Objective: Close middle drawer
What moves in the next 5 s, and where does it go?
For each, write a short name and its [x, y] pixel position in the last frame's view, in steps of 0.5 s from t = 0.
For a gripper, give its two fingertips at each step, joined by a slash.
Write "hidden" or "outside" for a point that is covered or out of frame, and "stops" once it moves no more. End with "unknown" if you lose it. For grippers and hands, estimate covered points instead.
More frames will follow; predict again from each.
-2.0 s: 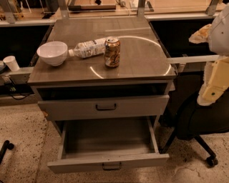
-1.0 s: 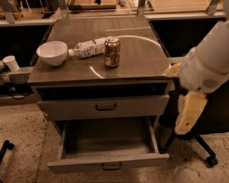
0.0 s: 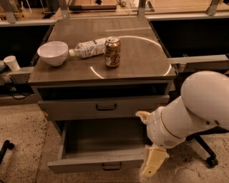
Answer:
white gripper with yellow fingers: [136, 114]/[143, 178] [133, 123]/[140, 181] [129, 141]/[138, 182] [128, 142]/[137, 182] [128, 142]/[137, 182] [126, 153]/[128, 175] [125, 164]/[125, 166] [127, 166]/[127, 169] stops

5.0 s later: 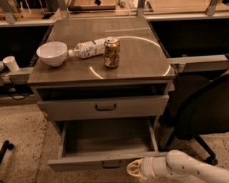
grey middle drawer with black handle: [108, 144] [108, 144] [108, 136] [108, 136] [108, 136] [108, 137] [108, 135] [107, 131] [107, 131] [107, 130] [107, 129]
white gripper with yellow fingers: [127, 168]/[127, 170] [127, 165]/[128, 178] [131, 150]/[138, 182] [128, 152]/[131, 181] [127, 154]/[128, 175] [128, 155]/[127, 167] [130, 149]/[128, 171] [134, 139]/[129, 175] [131, 140]/[127, 172] [131, 138]/[127, 170] [131, 135]/[127, 169]

